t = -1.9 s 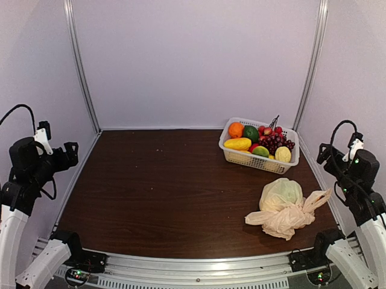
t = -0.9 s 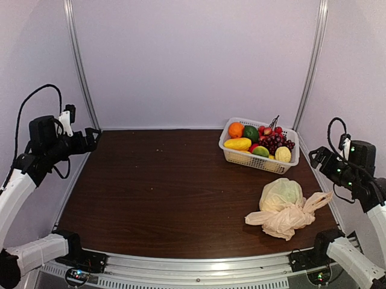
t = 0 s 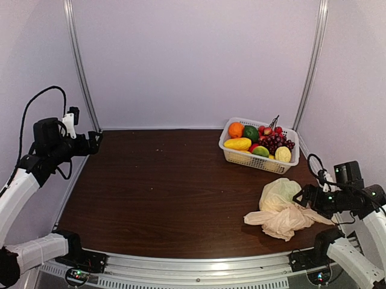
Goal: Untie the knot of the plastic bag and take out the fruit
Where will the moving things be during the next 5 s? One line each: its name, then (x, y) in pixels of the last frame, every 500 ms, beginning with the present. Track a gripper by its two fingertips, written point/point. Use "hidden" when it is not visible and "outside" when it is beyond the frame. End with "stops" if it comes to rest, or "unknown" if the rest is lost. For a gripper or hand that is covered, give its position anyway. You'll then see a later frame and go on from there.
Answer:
translucent peach plastic bag: (284, 210) (275, 208) (266, 204) (253, 200) (204, 204) (189, 209) stops
robot's left gripper: (82, 136)/(101, 135) (82, 136)/(102, 136) (83, 137)/(103, 137) (86, 139)/(105, 139) (93, 142)/(111, 142) (97, 143)/(114, 143) (106, 146)/(122, 148) (141, 149)/(155, 158) (188, 165)/(194, 184) (190, 175)/(196, 188) (193, 176)/(198, 187)
robot's right gripper: (293, 200)/(311, 208) (273, 207)/(292, 210) (270, 202)/(271, 202) (262, 182)/(262, 182) (210, 182)/(210, 182) (190, 191)/(190, 191) (183, 196)/(191, 189) (200, 173)/(221, 162) (216, 196)/(234, 188) (218, 199)/(233, 192) (214, 201)/(229, 194)

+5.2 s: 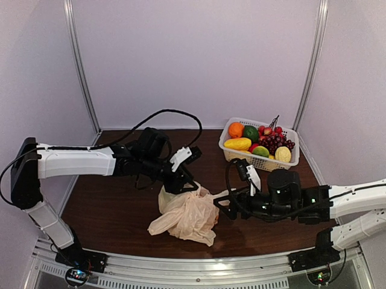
translucent peach plastic bag: (189, 211) (189, 207) (189, 202) (189, 201) (189, 201) (189, 201) (188, 199) (186, 198) stops
robot's left gripper: (193, 179)/(197, 188) (196, 184)/(196, 184) (190, 175)/(190, 175) (189, 173)/(189, 173) (189, 174)/(189, 174) (188, 173)/(188, 173) (188, 173)/(188, 173) (181, 166)/(181, 166) stops
robot's right gripper: (214, 203)/(229, 195) (215, 206)/(229, 199) (203, 192)/(219, 187) (191, 199)/(211, 190) (183, 199)/(208, 186) (190, 199)/(208, 189) (203, 195)/(203, 195) (204, 194)/(204, 194) (206, 197)/(206, 197) (192, 178)/(208, 172) (186, 184)/(199, 177)

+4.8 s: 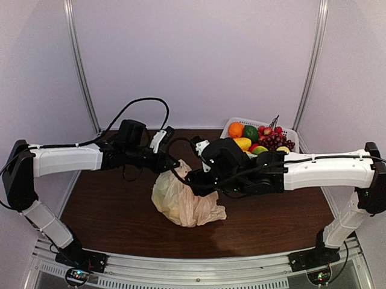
robot's left gripper: (179, 164)/(179, 164) (179, 165)/(179, 165) (179, 165)/(179, 165) (177, 164)/(177, 164) (172, 161)/(172, 161) (166, 156)/(174, 158) (176, 161)/(183, 165) (179, 170)/(186, 174) (181, 175)/(186, 178) stops
robot's right gripper: (186, 179)/(201, 173) (183, 186)/(197, 178) (190, 185)/(190, 185) (192, 185)/(192, 185) (193, 192)/(193, 192) (192, 194)/(192, 194) (192, 194)/(192, 194) (192, 194)/(192, 194) (190, 195)/(190, 195) stops

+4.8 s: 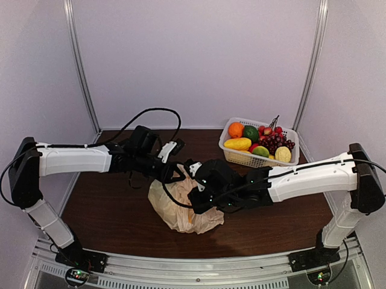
robot's left gripper: (185, 178)/(185, 178) (181, 172)/(181, 172) (174, 163)/(174, 163) (168, 160)/(168, 160) (166, 158)/(166, 158) (173, 162)/(179, 164) (178, 172)/(184, 174) (180, 172)/(180, 172) (174, 164)/(174, 164) (167, 157)/(167, 157) (161, 153)/(161, 153)
robot's right gripper: (189, 197)/(189, 197) (189, 198)/(189, 198) (188, 199)/(188, 199) (190, 199)/(190, 199) (190, 199)/(190, 199) (189, 200)/(189, 200) (189, 199)/(189, 199) (190, 201)/(190, 201) (192, 206)/(192, 206) (192, 208)/(192, 208) (193, 210)/(193, 210)

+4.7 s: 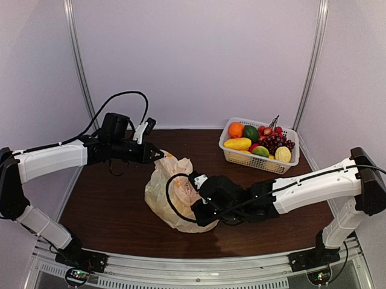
robot's right gripper: (193, 209)/(193, 209) (190, 208)/(193, 207) (173, 187)/(186, 179) (177, 197)/(187, 190) (182, 194)/(182, 194) (188, 204)/(188, 204) (183, 199)/(193, 192) (180, 197)/(187, 191) (182, 195)/(187, 191) (186, 194)/(186, 194) (197, 203)/(197, 203)

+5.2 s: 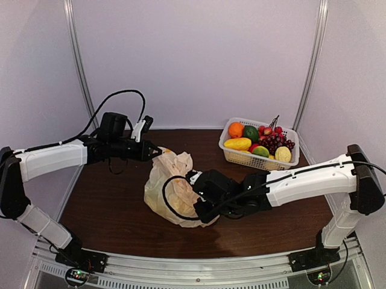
translucent peach plastic bag: (179, 190) (179, 190) (179, 189) (179, 188) (179, 188) (180, 188) (181, 186) (182, 186) (183, 185) (184, 181) (185, 180)
robot's left gripper: (161, 152)/(161, 152) (161, 152)/(161, 152) (161, 152)/(161, 152) (161, 152)/(161, 152) (160, 151)/(160, 151) (158, 151)/(158, 151) (154, 148)/(154, 148) (150, 146)/(150, 146) (146, 145)/(155, 145) (152, 128)/(163, 145) (166, 162)/(172, 188)
robot's right gripper: (198, 205)/(198, 205) (181, 195)/(193, 186) (182, 201)/(197, 187) (191, 192)/(191, 192) (196, 192)/(196, 192) (201, 192)/(201, 192) (207, 192)/(207, 192) (213, 191)/(213, 191) (211, 189)/(211, 189) (211, 177)/(211, 177) (210, 174)/(210, 174)

